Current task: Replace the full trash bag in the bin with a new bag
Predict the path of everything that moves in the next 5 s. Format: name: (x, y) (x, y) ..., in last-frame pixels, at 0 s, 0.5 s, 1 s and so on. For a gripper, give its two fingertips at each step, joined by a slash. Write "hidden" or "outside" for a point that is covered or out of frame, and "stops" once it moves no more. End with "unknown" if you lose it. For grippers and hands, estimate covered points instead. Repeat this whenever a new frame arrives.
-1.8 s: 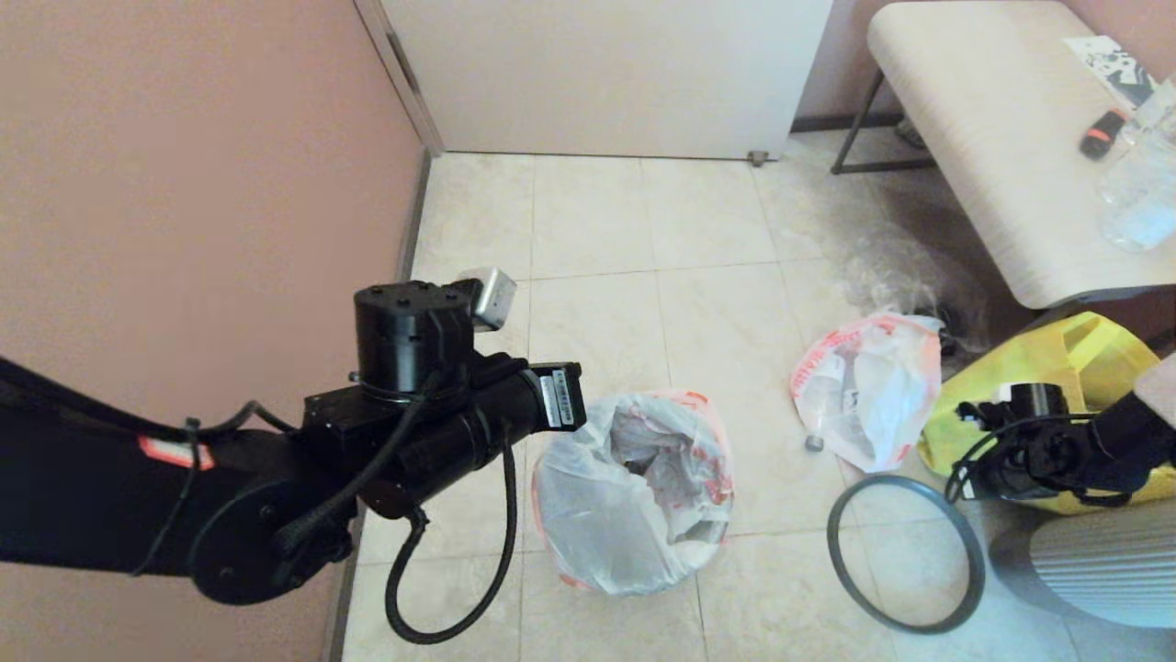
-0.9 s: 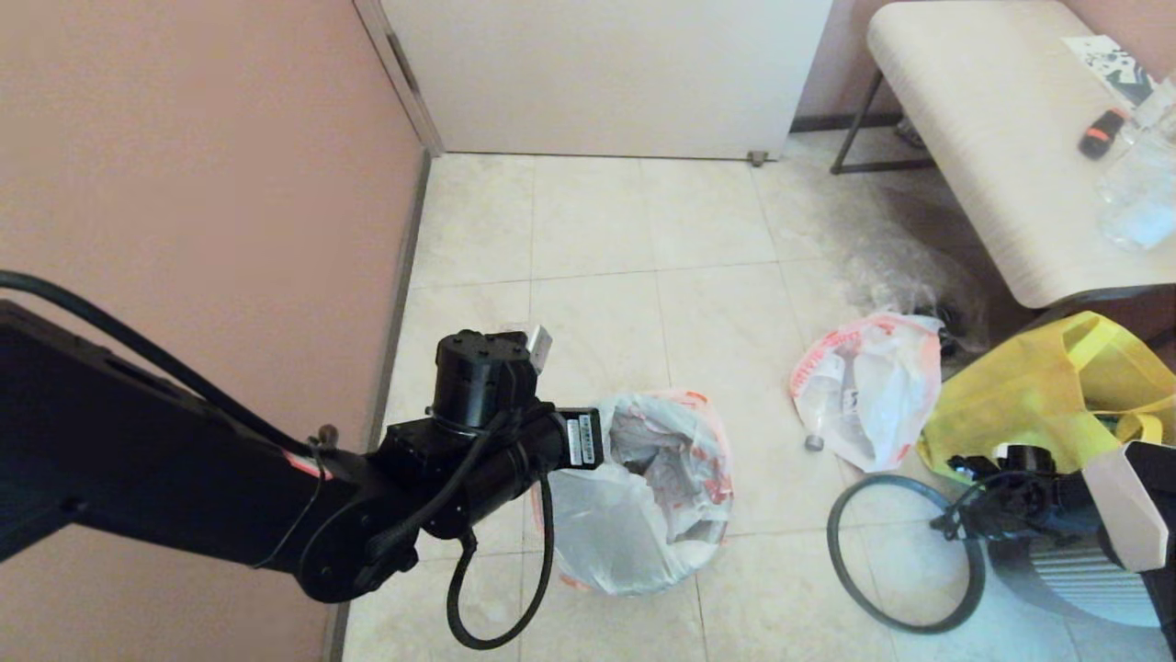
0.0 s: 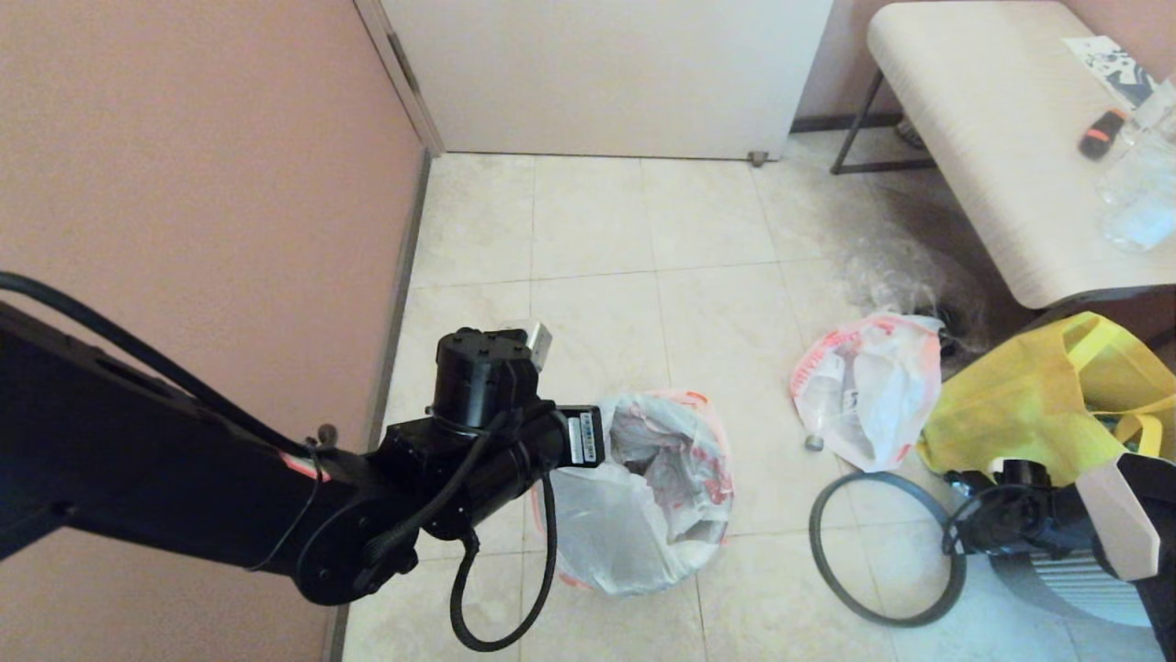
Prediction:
gray trash bin ring: (888, 548) (897, 536) (902, 443) (836, 404) (752, 410) (645, 484) (621, 496) (619, 492) (619, 489) (628, 488) (637, 488)
robot's left gripper: (585, 410)/(587, 410) (566, 367)/(568, 367) (482, 305)/(484, 305) (401, 236)/(403, 236) (412, 242)/(414, 242) (439, 262)/(441, 262) (439, 266)/(441, 266) (438, 264)/(440, 264) (433, 260)/(435, 260) (438, 268)/(440, 268) (445, 279)/(447, 279)
robot's right gripper: (956, 539)/(958, 539) (978, 531)/(979, 531) (1005, 440)/(1007, 440) (1010, 365)/(1013, 365) (843, 385)/(845, 385) (739, 450)/(741, 449) (709, 468)/(711, 468) (716, 467)/(718, 467) (710, 462)/(713, 461) (727, 466)/(729, 465) (745, 450)/(747, 450)

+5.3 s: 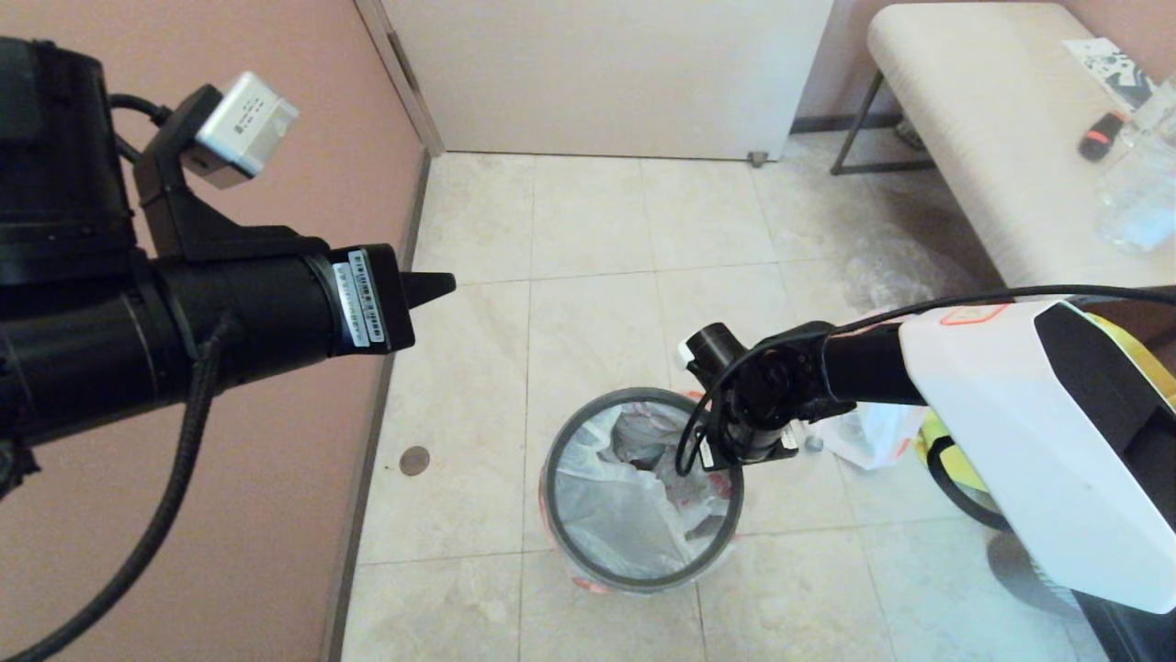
robot's left gripper: (447, 281)/(449, 281) (442, 278)/(444, 278) (445, 283)/(447, 283) (452, 291)/(454, 291) (452, 291)/(454, 291) (452, 291)/(454, 291) (478, 336)/(480, 335) (501, 439)/(502, 439) (525, 493)/(526, 493) (538, 502)/(539, 502) (544, 502)/(544, 502)
robot's right gripper: (738, 454)/(740, 454) (727, 457)/(729, 456) (722, 451)/(724, 451) (725, 455)/(727, 455) (722, 458)/(725, 458) (703, 462)/(742, 453) (693, 454)/(744, 451) (688, 468)/(689, 468) stops

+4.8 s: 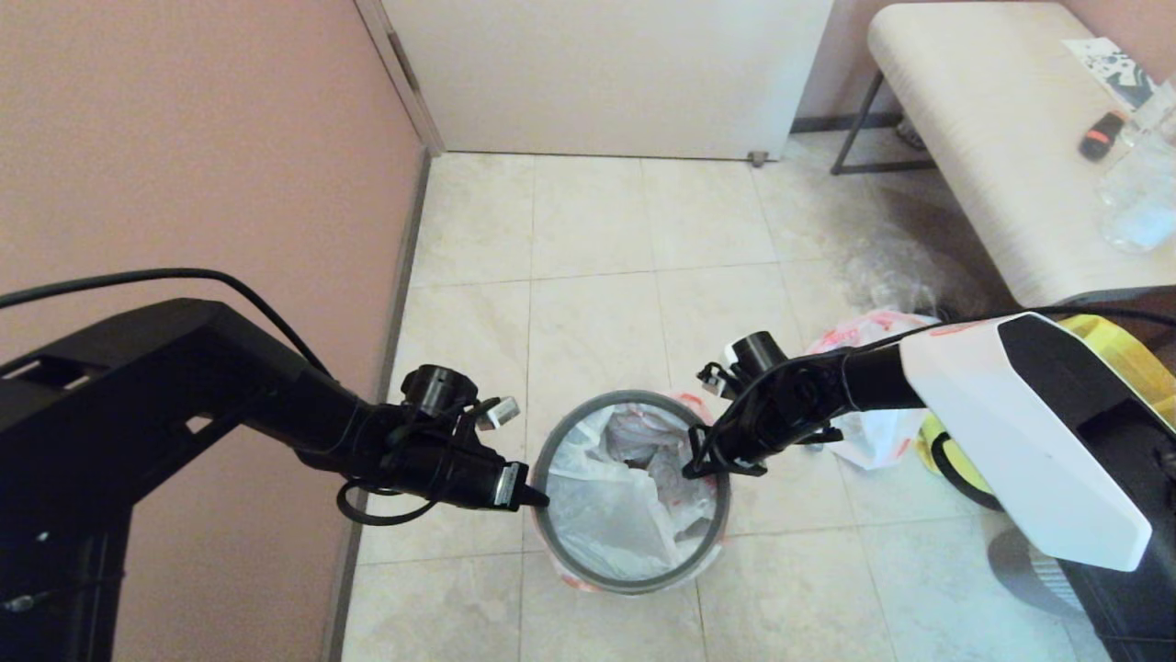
robot's left gripper: (543, 503)/(544, 503) (543, 500)/(544, 500) (532, 482)/(533, 482) (447, 415)/(448, 415) (190, 418)/(192, 418) outside outside outside outside stops
robot's right gripper: (690, 472)/(691, 472) (692, 480)/(693, 480) (676, 463)/(677, 463) (760, 455)/(762, 454) (999, 502)/(1002, 502) outside outside outside outside stops

